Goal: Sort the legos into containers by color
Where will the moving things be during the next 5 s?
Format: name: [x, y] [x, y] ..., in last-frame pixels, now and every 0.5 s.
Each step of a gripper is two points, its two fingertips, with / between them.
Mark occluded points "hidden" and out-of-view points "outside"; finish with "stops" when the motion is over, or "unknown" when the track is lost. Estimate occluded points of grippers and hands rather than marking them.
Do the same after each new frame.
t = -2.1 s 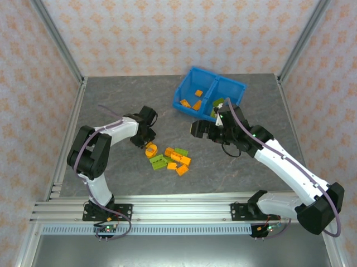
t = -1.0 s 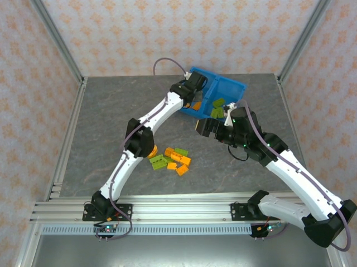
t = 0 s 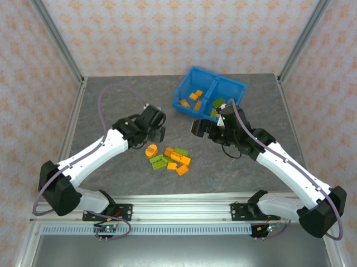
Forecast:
round orange lego piece: [151, 150] [151, 150] [151, 151] [152, 151] hidden hidden hidden [189, 95] stops
robot's left gripper: [147, 129]/[160, 132] [141, 145]/[155, 149] [145, 149]/[156, 151] [150, 146]/[157, 146] [187, 92]/[194, 93] [189, 90]/[200, 91] [173, 86]/[190, 92] [137, 141]/[147, 166] [133, 161]/[138, 186] [135, 159]/[140, 184] [139, 156]/[145, 181]
robot's right gripper: [194, 128]/[211, 133] [192, 128]/[209, 134] [193, 128]/[210, 133] [186, 135]/[202, 139] [191, 129]/[207, 134] [195, 128]/[212, 133] [192, 135]/[209, 139] [164, 163]/[177, 157] [160, 163]/[168, 157] [167, 159]/[169, 157] [191, 111]/[193, 111]

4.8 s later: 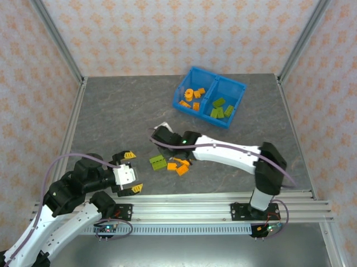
green lego brick: [157, 160] [157, 160] [157, 160] [157, 160] [157, 160] [155, 158] [154, 156] [153, 155] hidden hidden [214, 111]
robot's left gripper: [136, 158]/[142, 183] [140, 155]/[147, 179] [139, 153]/[148, 176] [146, 150]/[161, 163] [147, 151]/[160, 159] [152, 152]/[162, 159] [151, 152]/[157, 156] [159, 141]/[163, 143] [210, 98]/[214, 100] [221, 88]/[230, 92] [204, 89]/[217, 95]
robot's right gripper: [168, 146]/[170, 144] [225, 87]/[227, 87] [224, 86]/[230, 87] [208, 97]/[220, 99] [200, 129]/[213, 132] [199, 128]/[212, 132] [199, 128]/[213, 132] [203, 125]/[216, 129] [219, 118]/[233, 125] [228, 121]/[242, 129] [227, 124]/[242, 131]

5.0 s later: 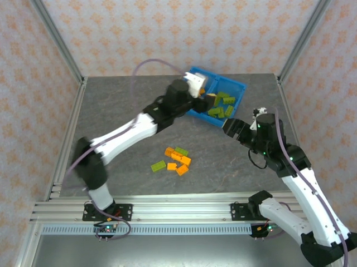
green lego brick: [158, 166] [158, 166] [158, 166] hidden hidden hidden hidden [221, 104] hidden [220, 105] [220, 105]
robot's left gripper: [200, 88]/[214, 95] [135, 138]/[147, 163] [124, 157]/[132, 181] [126, 159]/[133, 182] [129, 159]/[136, 182] [148, 149]/[154, 173] [158, 135]/[168, 157] [157, 135]/[173, 147] [156, 159]/[172, 159] [164, 168]/[172, 168] [168, 153]/[175, 153]
robot's right gripper: [226, 124]/[240, 132] [174, 150]/[190, 147] [149, 170]/[166, 161] [152, 170]/[164, 164] [153, 167]/[163, 162] [172, 122]/[184, 121] [223, 95]/[234, 97] [218, 92]/[234, 95] [194, 130]/[211, 135] [192, 146]/[209, 151] [193, 142]/[210, 148]

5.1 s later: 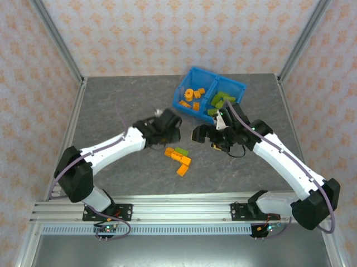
orange lego brick: [182, 170] [182, 170] [182, 170] [182, 170] [182, 171] [183, 170] [190, 166] hidden hidden [194, 99] [195, 99]
robot's left gripper: [170, 137]/[176, 136] [189, 89]/[195, 88] [188, 91]/[198, 90] [156, 95]/[175, 98] [143, 150]/[150, 174] [148, 157]/[152, 181] [151, 150]/[156, 175] [146, 136]/[157, 158] [139, 136]/[153, 156] [139, 128]/[155, 129] [160, 146]/[173, 145]
robot's right gripper: [194, 139]/[211, 145] [200, 129]/[217, 137] [203, 129]/[220, 137] [198, 140]/[216, 149] [178, 168]/[196, 174] [179, 169]/[190, 172] [189, 156]/[195, 158] [190, 84]/[196, 85] [186, 89]/[195, 91] [183, 96]/[195, 97] [192, 144]/[208, 144]

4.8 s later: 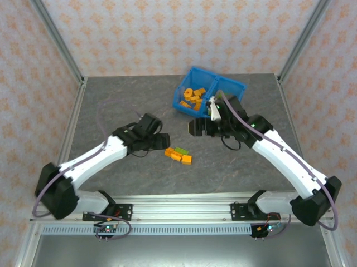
small orange lego brick: [169, 152] [169, 152] hidden hidden hidden hidden [181, 102] stops
robot's left gripper: [152, 143]/[166, 141] [163, 152]/[175, 152] [163, 154]/[170, 155] [166, 140]/[171, 140] [187, 94]/[192, 94] [185, 94]/[195, 94] [171, 120]/[184, 122] [164, 155]/[180, 158] [170, 162]/[180, 163] [169, 149]/[178, 150] [181, 90]/[190, 90]
robot's right gripper: [191, 128]/[207, 128] [193, 148]/[208, 148] [192, 147]/[208, 148] [193, 145]/[208, 146] [204, 130]/[220, 135] [208, 129]/[223, 135] [204, 130]/[220, 136] [200, 131]/[216, 137] [202, 133]/[218, 139] [198, 145]/[213, 150] [201, 142]/[216, 148]

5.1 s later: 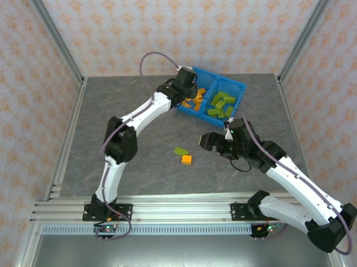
square orange lego brick: [186, 160] [186, 160] [186, 160] [186, 160] hidden hidden hidden [192, 103] stops
robot's left gripper: [184, 88]/[193, 88] [191, 81]/[203, 82] [176, 89]/[191, 91] [170, 159]/[186, 163] [181, 161]/[191, 164] [183, 148]/[191, 150] [187, 87]/[195, 86] [191, 92]/[202, 91] [169, 85]/[187, 87] [149, 149]/[154, 173] [152, 165]/[152, 189]
robot's right gripper: [202, 142]/[216, 148] [204, 141]/[218, 147] [202, 140]/[218, 147] [205, 139]/[221, 146] [208, 140]/[224, 147] [205, 146]/[222, 151] [206, 141]/[222, 146] [208, 141]/[224, 146] [202, 141]/[219, 144] [179, 146]/[195, 140] [180, 157]/[191, 149]

